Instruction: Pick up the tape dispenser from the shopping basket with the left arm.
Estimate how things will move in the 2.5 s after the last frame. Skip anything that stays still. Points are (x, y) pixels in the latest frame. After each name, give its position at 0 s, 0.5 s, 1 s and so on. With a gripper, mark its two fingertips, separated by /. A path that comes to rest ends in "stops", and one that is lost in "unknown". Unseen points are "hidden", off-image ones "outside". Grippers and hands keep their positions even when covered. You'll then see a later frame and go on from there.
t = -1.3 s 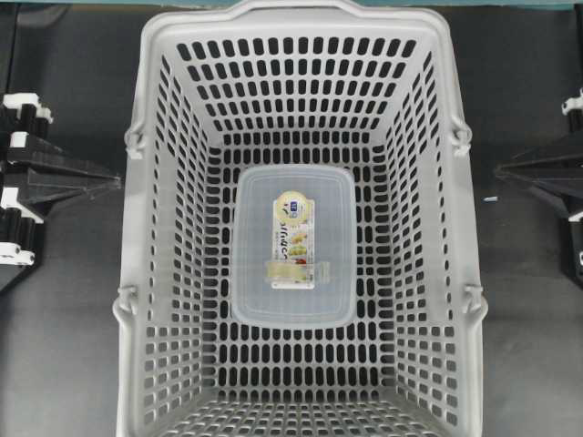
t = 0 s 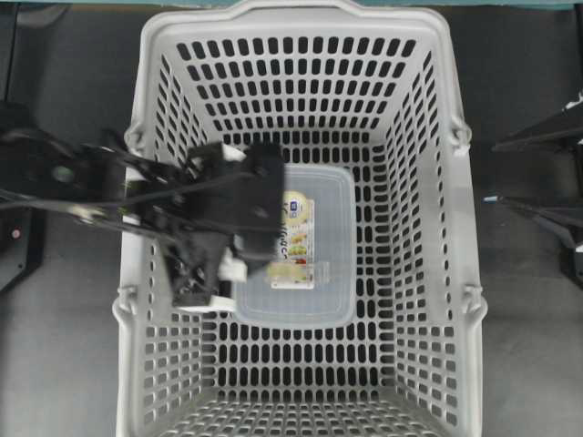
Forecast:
clear tape dispenser with yellowish tape: (297, 271) (297, 271) (298, 269) (300, 265) (303, 263) (306, 261)
left gripper: (250, 187)/(251, 268) (286, 213)/(286, 298) (291, 224)/(291, 284) (292, 228)/(292, 271) (293, 235)/(293, 268) (295, 243)/(295, 265)

